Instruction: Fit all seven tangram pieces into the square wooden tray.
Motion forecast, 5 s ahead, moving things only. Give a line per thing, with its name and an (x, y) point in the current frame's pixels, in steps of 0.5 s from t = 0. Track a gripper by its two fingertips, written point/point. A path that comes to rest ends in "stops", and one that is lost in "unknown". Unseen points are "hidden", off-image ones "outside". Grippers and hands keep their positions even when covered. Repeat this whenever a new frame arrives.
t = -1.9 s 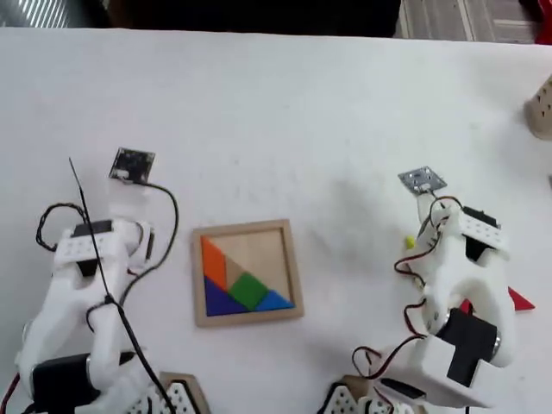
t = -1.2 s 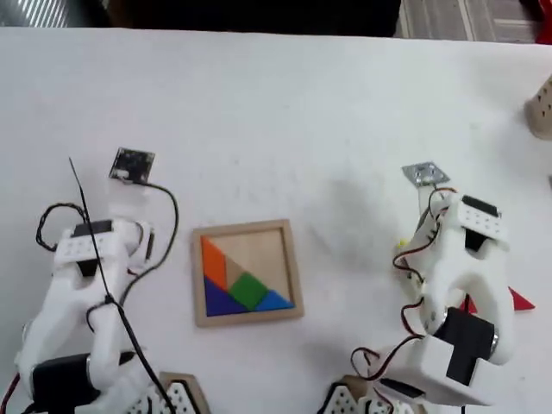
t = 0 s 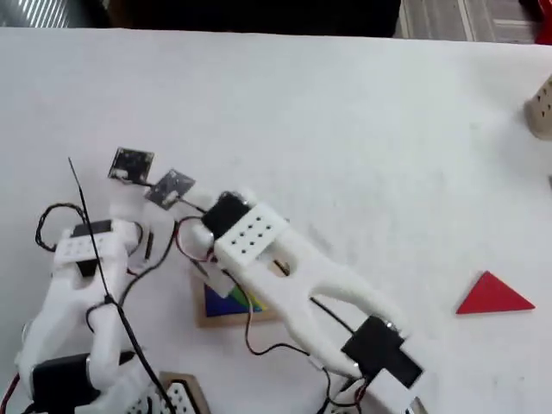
yellow triangle: (254, 287) hidden hidden (216, 296) (222, 298) (231, 298) hidden hidden hidden (240, 273) (225, 257)
left gripper: (147, 257)/(135, 257) (146, 257)/(134, 257) (146, 257)/(132, 257) (159, 268)/(145, 265) (192, 295)/(180, 285) (216, 310)/(206, 297) (227, 314)/(218, 300) (238, 319)/(230, 303) (237, 307)/(226, 291) (229, 289)/(216, 275) (215, 271)/(203, 260)
right gripper: (230, 291)/(253, 273) (216, 302)/(240, 280) (286, 273)/(309, 260) (334, 256)/(356, 251) (349, 259)/(372, 256) (356, 261)/(379, 259) (359, 261)/(382, 260) stops

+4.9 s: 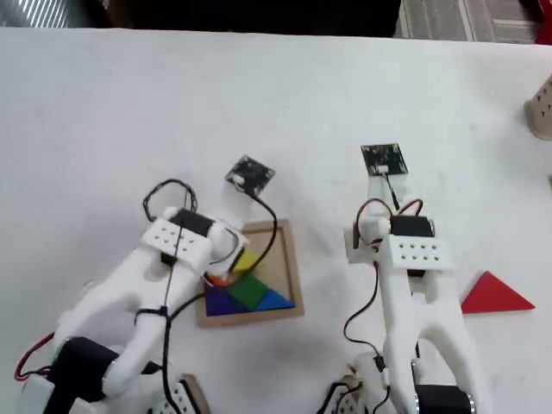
yellow triangle: (225, 257) (225, 257) (225, 257) (229, 255) (239, 247) (244, 243) stops
left gripper: (216, 272)/(203, 260) (215, 270)/(202, 260) (193, 276)/(179, 269) (213, 279)/(200, 269) (231, 277)/(218, 265) (239, 275)/(226, 263) (243, 271)/(231, 259) (232, 278)/(220, 267) (231, 286)/(218, 275) (222, 279)/(209, 270) (219, 266)/(205, 258)

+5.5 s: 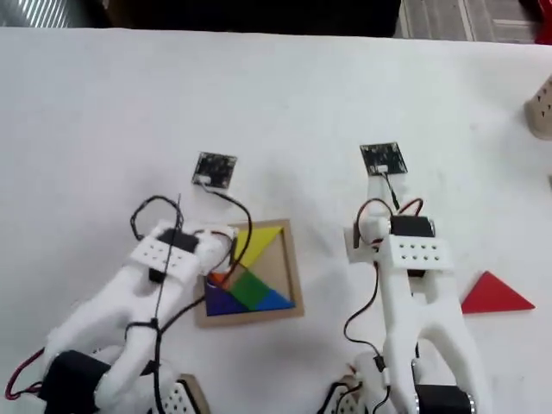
red triangle: (493, 297) (493, 297) (493, 297) (493, 297) (493, 297) (493, 296) (496, 277) (478, 246) (465, 233) (464, 235) (459, 257)
left gripper: (223, 257)/(210, 250) (183, 242)/(168, 240) (159, 236)/(142, 236) stops
right gripper: (362, 261)/(386, 260) (365, 260)/(388, 260) (405, 266)/(426, 272) (466, 279)/(482, 294) (487, 287)/(502, 305) (487, 285)/(502, 302) (488, 263)/(505, 280) (469, 228)/(489, 242) (456, 213)/(478, 225) (450, 216)/(473, 228) (443, 238)/(466, 249)

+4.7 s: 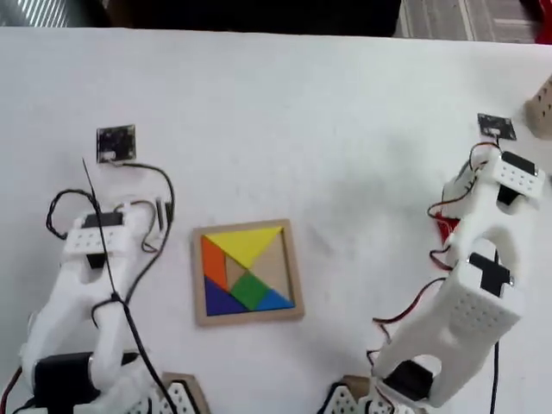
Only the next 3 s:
red triangle: (463, 236) (456, 274) (454, 283) (452, 282) (449, 282) (446, 282) (443, 281)
right gripper: (448, 217)/(471, 229) (437, 255)/(461, 267) (436, 265)/(459, 277) (426, 263)/(455, 274) (415, 261)/(451, 271) (412, 264)/(448, 274) (409, 268)/(446, 277)

